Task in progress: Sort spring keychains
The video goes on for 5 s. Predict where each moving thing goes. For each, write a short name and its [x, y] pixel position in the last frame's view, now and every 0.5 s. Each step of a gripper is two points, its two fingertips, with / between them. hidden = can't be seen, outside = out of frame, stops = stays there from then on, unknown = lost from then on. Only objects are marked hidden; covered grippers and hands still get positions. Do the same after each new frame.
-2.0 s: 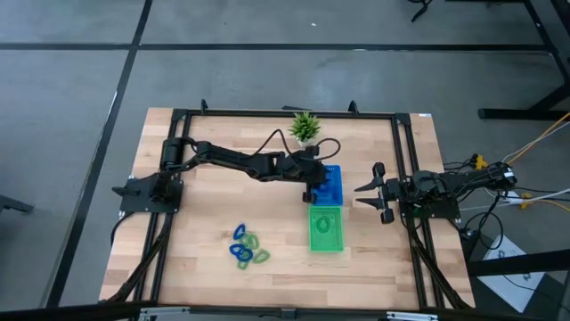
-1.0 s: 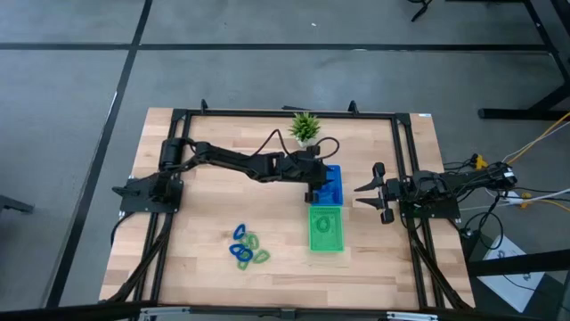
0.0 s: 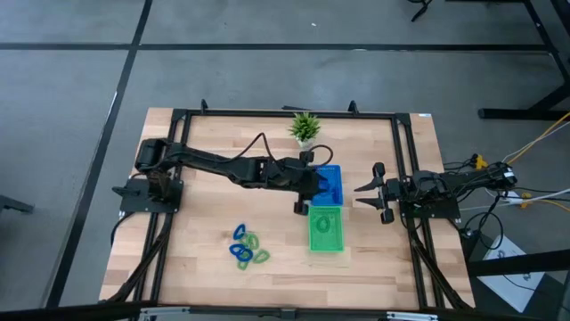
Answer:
left gripper: [329, 180]/[326, 192] [317, 183]/[314, 195] [302, 197]/[298, 209] [276, 218]/[270, 229] [260, 233]/[252, 243] [248, 244]/[240, 253] [243, 244]/[240, 255] [238, 245]/[239, 256] [235, 246]/[239, 257] stops

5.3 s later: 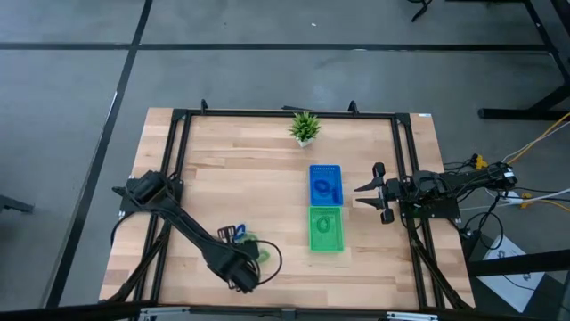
blue spring keychain: hidden hidden hidden [237, 219] [248, 205] [261, 192] [277, 183] [294, 176] [314, 170] [325, 170] [326, 171]
left gripper: [234, 249]/[236, 253] [234, 239]/[235, 243] [233, 228]/[235, 232] [234, 218]/[236, 221] [245, 204]/[246, 208] [259, 192]/[260, 195] [274, 183]/[275, 187] [292, 176]/[292, 179] [313, 169]/[312, 173] [325, 169]/[324, 172] [326, 171]/[325, 174]

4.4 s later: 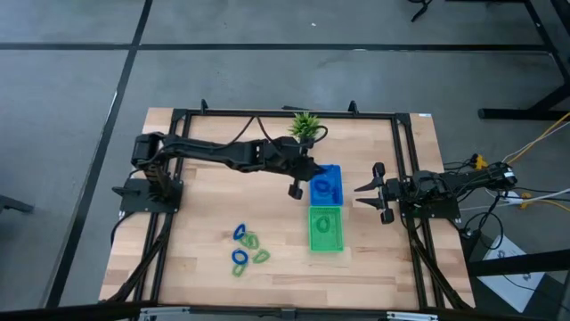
blue spring keychain: [325, 169] [326, 171] [326, 173] [326, 176] [323, 184] stops
left gripper: [325, 169]/[324, 172] [326, 170]/[325, 174] [327, 172]/[326, 175] [328, 175]/[326, 178] [327, 181]/[325, 185] [326, 179]/[323, 186] [325, 178]/[322, 188] [323, 180]/[320, 193] [317, 198]/[314, 210] [312, 217]/[308, 228] [295, 225]/[290, 237]

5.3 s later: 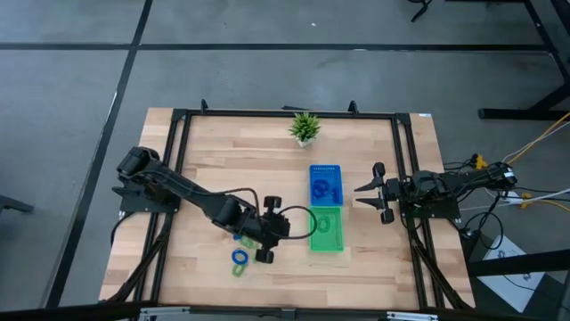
left gripper: [282, 229]/[278, 241] [261, 229]/[258, 240] [248, 229]/[247, 240] [241, 228]/[243, 239] [239, 228]/[243, 238] [238, 228]/[243, 237] [239, 229]/[243, 236] [240, 230]/[243, 235] [243, 228]/[245, 231] [247, 220]/[249, 223] [251, 212]/[252, 215]

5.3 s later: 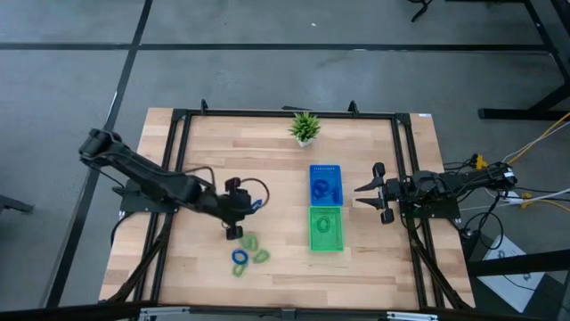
blue spring keychain: [256, 206] [263, 201] [268, 198] [270, 196] [274, 195] [276, 195] [279, 194] [281, 195] [292, 198] [301, 204] [307, 202]
left gripper: [254, 207]/[255, 210] [260, 203]/[262, 206] [265, 200]/[266, 204] [267, 199]/[268, 203] [271, 198]/[272, 202] [273, 197]/[275, 201] [275, 197]/[277, 201] [277, 198]/[279, 201] [288, 201]/[290, 205] [299, 206]/[299, 210] [304, 204]/[305, 209]

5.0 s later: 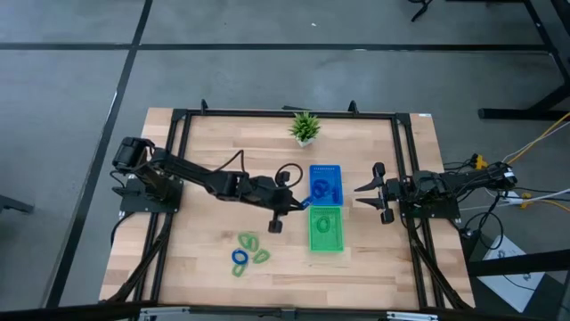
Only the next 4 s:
blue spring keychain: [307, 202] [308, 187] [309, 173] [309, 173] [310, 177] [313, 184] [317, 187] [321, 186] [323, 184]
left gripper: [304, 204]/[305, 209] [305, 189]/[306, 193] [306, 175]/[307, 179] [306, 175]/[308, 179] [307, 178]/[309, 182] [310, 185]/[312, 189] [315, 187]/[315, 191] [318, 186]/[319, 189] [320, 184]/[321, 187]

